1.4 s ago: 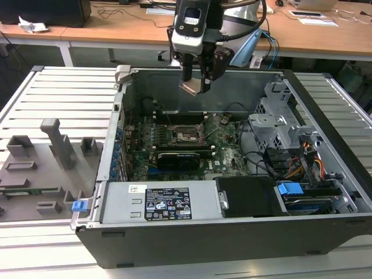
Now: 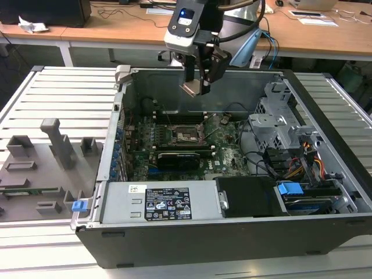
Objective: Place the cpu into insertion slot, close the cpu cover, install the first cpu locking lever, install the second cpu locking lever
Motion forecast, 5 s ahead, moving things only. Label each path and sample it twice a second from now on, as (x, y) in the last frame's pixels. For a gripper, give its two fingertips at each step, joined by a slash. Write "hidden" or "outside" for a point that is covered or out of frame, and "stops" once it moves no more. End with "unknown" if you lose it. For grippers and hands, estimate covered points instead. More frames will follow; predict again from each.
gripper: (203, 94)/(190, 84) (203, 95)/(191, 84) (203, 95)/(192, 84) (203, 96)/(193, 84) (202, 96)/(194, 84) (202, 97)/(194, 85) (202, 97)/(195, 85) (202, 98)/(195, 86) (201, 100)/(195, 88) stops

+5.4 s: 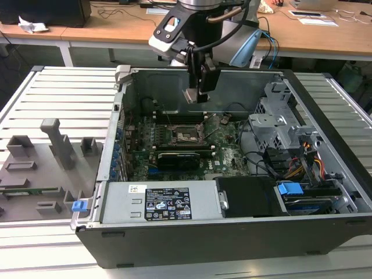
square silver CPU: (195, 95) (195, 96) (195, 97) (195, 97) (195, 98) (195, 98) (195, 99) (194, 100) (193, 102) stops
gripper: (201, 103)/(194, 91) (201, 104)/(194, 91) (201, 104)/(194, 92) (201, 105)/(194, 93) (201, 105)/(194, 93) (201, 106)/(194, 94) (201, 107)/(194, 94) (200, 108)/(194, 95) (199, 109)/(194, 97) stops

